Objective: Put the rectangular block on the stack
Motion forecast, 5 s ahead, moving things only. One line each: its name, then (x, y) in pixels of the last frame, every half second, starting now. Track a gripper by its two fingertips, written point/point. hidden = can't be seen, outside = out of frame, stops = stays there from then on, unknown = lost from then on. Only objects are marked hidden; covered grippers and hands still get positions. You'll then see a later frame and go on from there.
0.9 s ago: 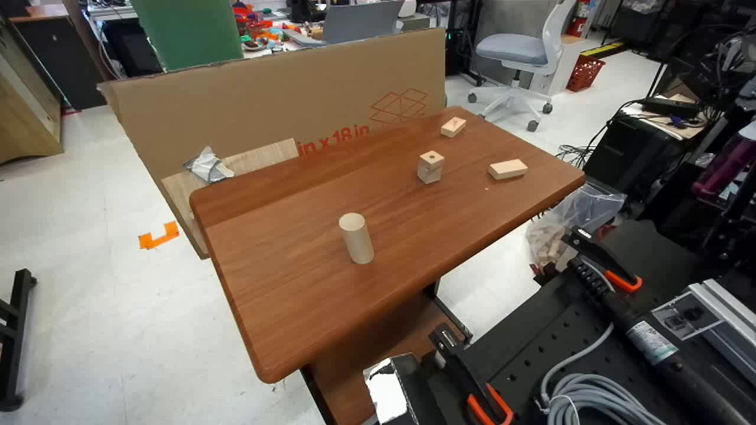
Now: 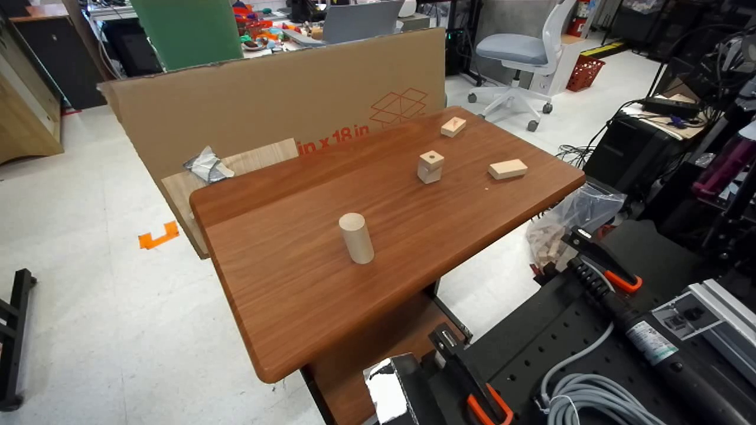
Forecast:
gripper: outside outside outside (610, 47)/(538, 48) (587, 97)/(529, 104) (561, 122)/(510, 130) (559, 137)/(512, 150) (547, 151)/(503, 167) (544, 155)/(501, 172) (539, 154)/(497, 171) (537, 158)/(496, 175)

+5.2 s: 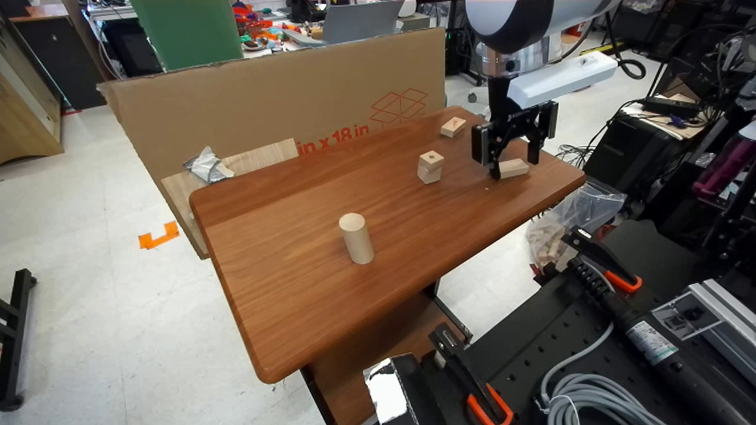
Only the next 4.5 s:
rectangular wooden block: (510, 169) (501, 140) (493, 111) (477, 97) (456, 110) (442, 128) (436, 143) (433, 151) stops
gripper: (532, 163)/(497, 179) (527, 163)/(500, 176) (516, 127)/(488, 140) (493, 88)/(462, 100) (471, 108)/(441, 122) (459, 125)/(430, 140) (451, 138)/(422, 153) (450, 150)/(421, 165) (450, 144)/(417, 160) (453, 139)/(410, 159)

